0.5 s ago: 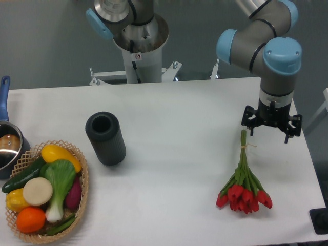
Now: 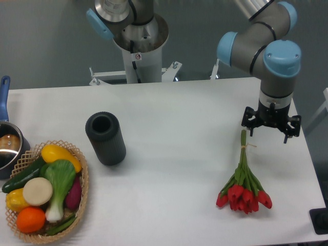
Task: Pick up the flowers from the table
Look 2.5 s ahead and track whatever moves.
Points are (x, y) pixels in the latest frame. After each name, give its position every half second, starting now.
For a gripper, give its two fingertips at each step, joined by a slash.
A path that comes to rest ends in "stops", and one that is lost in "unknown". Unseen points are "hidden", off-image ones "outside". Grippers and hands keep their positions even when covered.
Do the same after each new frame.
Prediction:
gripper: (286, 140)/(255, 133) (269, 148)/(240, 141) (256, 168)/(229, 159) (241, 170)/(236, 169) (242, 169)/(242, 169) (255, 156)/(255, 156)

